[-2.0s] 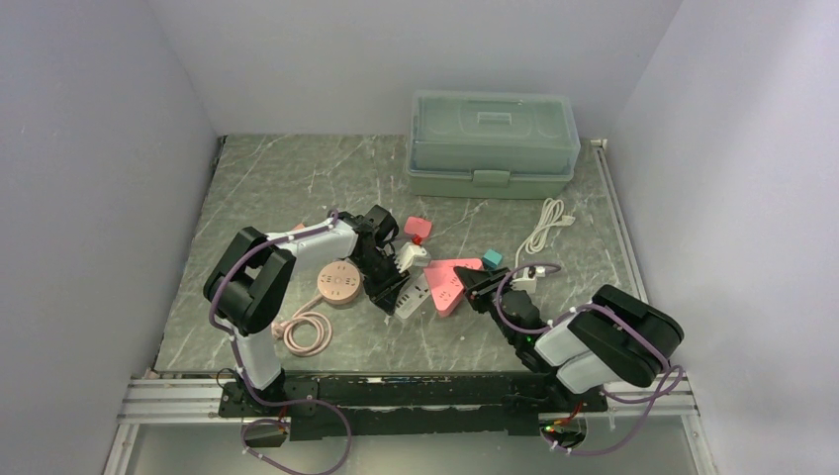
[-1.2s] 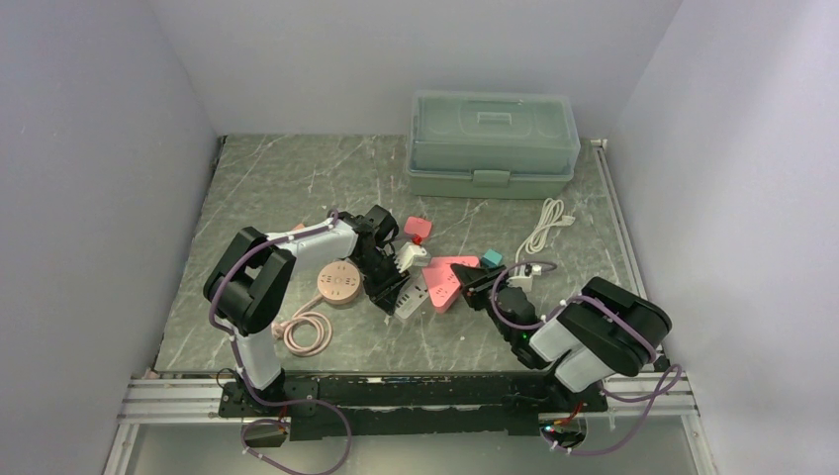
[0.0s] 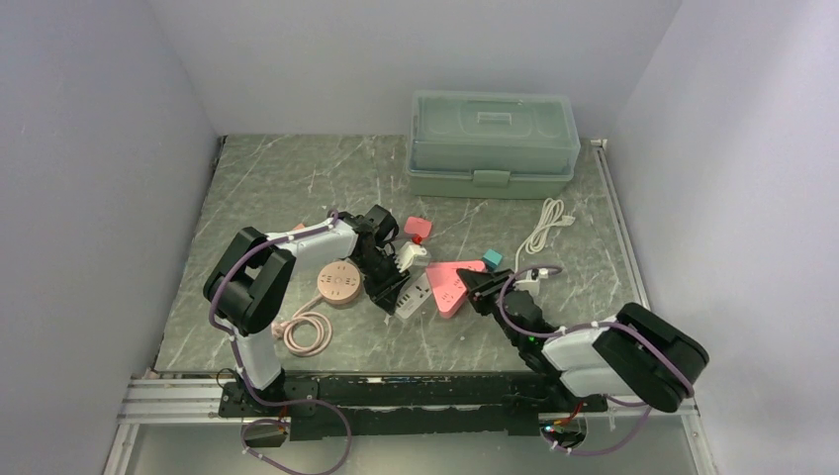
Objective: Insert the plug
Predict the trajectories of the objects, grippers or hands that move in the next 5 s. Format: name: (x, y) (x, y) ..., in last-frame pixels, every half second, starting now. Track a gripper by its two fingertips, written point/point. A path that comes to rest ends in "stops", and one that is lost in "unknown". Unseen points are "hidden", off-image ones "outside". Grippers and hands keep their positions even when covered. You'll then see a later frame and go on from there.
robot's left gripper: (392, 308)/(394, 313) (392, 308)/(394, 313) (392, 308)/(394, 313) (394, 301)/(397, 309) (415, 260)/(418, 269) (419, 274)/(421, 280) (428, 265)/(429, 269) (428, 273)/(428, 273) (429, 278)/(429, 278) (414, 273)/(416, 277) (411, 268)/(416, 277)
robot's right gripper: (459, 270)/(461, 277) (456, 268)/(458, 275) (458, 268)/(460, 275) (458, 268)/(460, 275) (452, 270)/(452, 277) (452, 269)/(453, 275) (451, 272)/(452, 280) (450, 274)/(452, 282) (448, 264)/(456, 283) (473, 247)/(488, 262) (467, 252)/(489, 255)

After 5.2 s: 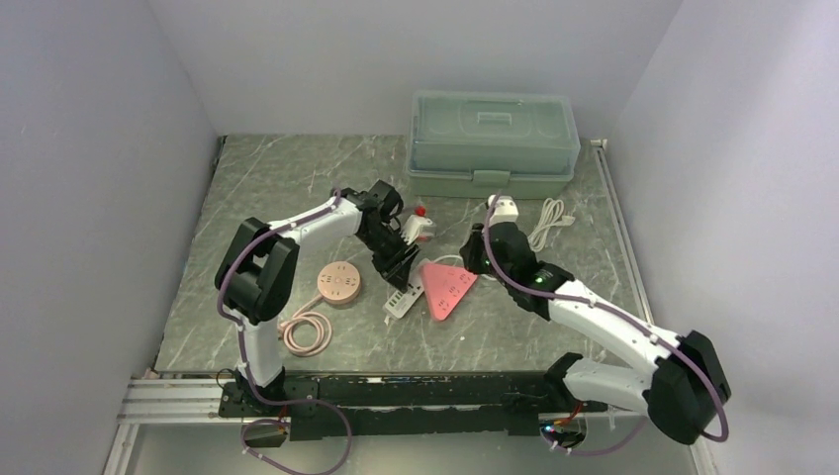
teal plug adapter: hidden hidden (492, 261) (490, 262) (488, 262) (488, 261) (469, 250) (428, 228) (402, 217) (396, 217) (389, 217)
pink triangular power strip: (446, 287) (446, 289) (447, 290) (450, 299) (463, 318) stops
white rectangular power strip: (406, 294) (408, 293) (409, 296) (411, 298) (423, 307) (430, 308) stops
robot's left gripper: (401, 284)/(406, 291) (392, 268)/(404, 285) (397, 294)/(405, 318) (401, 287)/(402, 315) (419, 300)/(415, 329) (422, 283)/(421, 317) (379, 206)/(394, 239) (385, 231)/(399, 259) (379, 214)/(399, 243) (374, 216)/(394, 246) (372, 220)/(389, 252)
robot's right gripper: (462, 250)/(466, 250) (434, 255)/(443, 254) (470, 234)/(499, 239) (476, 249)/(500, 252) (481, 250)/(505, 254) (486, 254)/(503, 257) (471, 236)/(487, 238) (421, 211)/(436, 208) (395, 213)/(409, 212) (390, 212)/(402, 212) (387, 213)/(399, 213)

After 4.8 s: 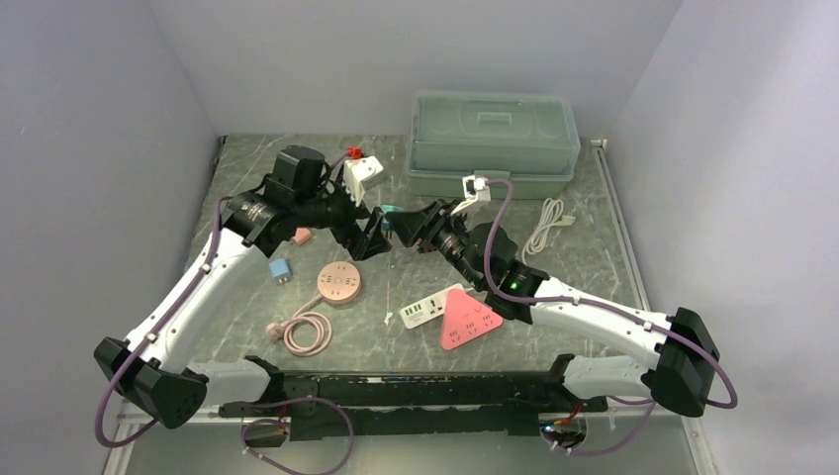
teal plug adapter: (392, 217) (385, 217) (380, 215) (381, 229) (383, 246) (381, 250) (378, 249) (383, 228) (369, 228) (362, 224) (362, 233)
robot's left gripper: (371, 217)/(391, 246) (368, 223)/(389, 252) (370, 213)/(389, 233) (374, 221)/(379, 227) (382, 251)/(384, 261) (385, 260)/(385, 271) (384, 268)/(384, 278) (349, 224)/(368, 266) (346, 203)/(367, 247) (353, 215)/(367, 248) (358, 226)/(364, 246)
robot's right gripper: (388, 213)/(401, 213) (383, 212)/(395, 212) (377, 211)/(389, 212) (374, 213)/(384, 212) (384, 232)/(399, 218) (383, 267)/(387, 247) (383, 263)/(384, 255) (385, 232)/(391, 227) (368, 235)/(376, 232) (359, 226)/(367, 224) (350, 232)/(369, 228)

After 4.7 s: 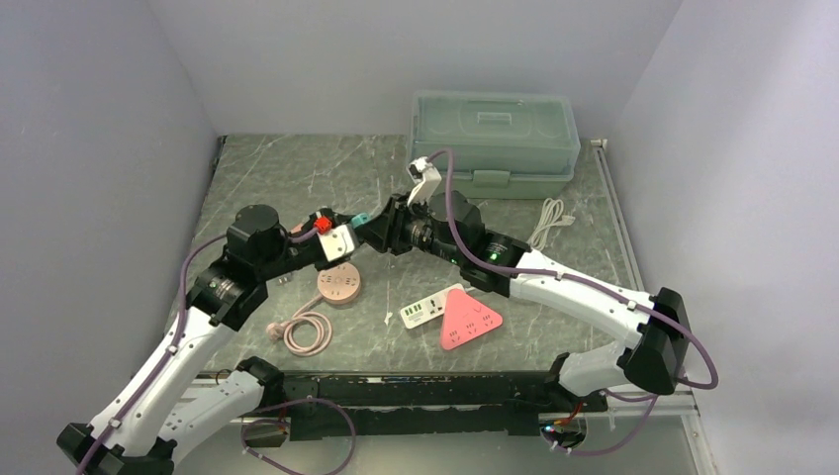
teal plug adapter: (362, 224) (363, 240) (363, 248) hidden hidden (400, 242) (401, 249) (400, 259) (399, 270) stops
round pink power socket: (338, 282) (338, 282) (338, 282) (338, 282) (338, 282) (338, 282) (343, 284) (354, 291) (365, 298) (371, 291) (376, 282)
coiled pink cord: (304, 332) (304, 332) (304, 332) (304, 332) (304, 332) (304, 332) (306, 333) (310, 334) (314, 336) (325, 333) (338, 329)
robot's left gripper: (357, 221)/(364, 240) (359, 233)/(365, 253) (358, 241)/(363, 261) (359, 241)/(364, 261) (355, 226)/(365, 267) (324, 250)/(334, 282) (321, 261)/(319, 290) (337, 282)/(335, 302) (343, 293)/(348, 309) (334, 304)/(334, 305) (346, 292)/(346, 292)
robot's right gripper: (357, 231)/(365, 229) (354, 227)/(368, 223) (356, 237)/(363, 235) (354, 246)/(370, 241) (368, 242)/(376, 240) (401, 243)/(410, 241) (403, 247)/(412, 245) (407, 245)/(416, 244) (399, 259)/(408, 258) (392, 283)/(401, 282) (396, 274)/(405, 273)

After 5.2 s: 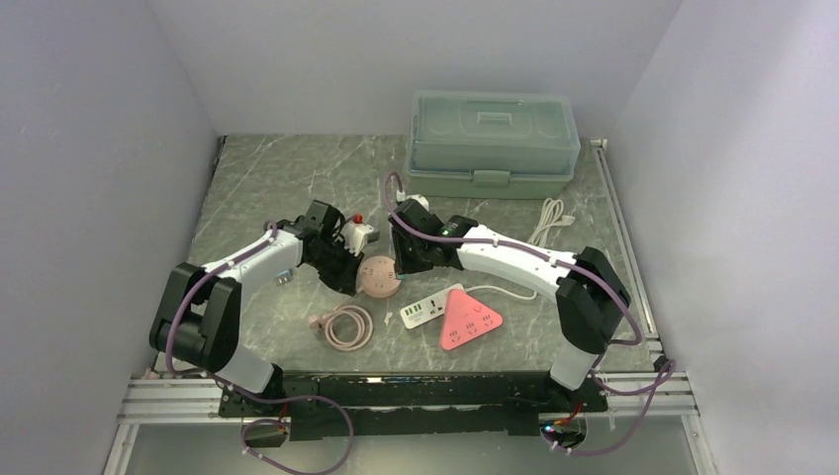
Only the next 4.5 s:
robot's left gripper: (354, 292)/(355, 293) (347, 283)/(354, 291) (336, 260)/(342, 266) (338, 282)/(340, 288) (341, 300)/(341, 305) (340, 310)/(340, 314) (343, 317)/(342, 319) stops

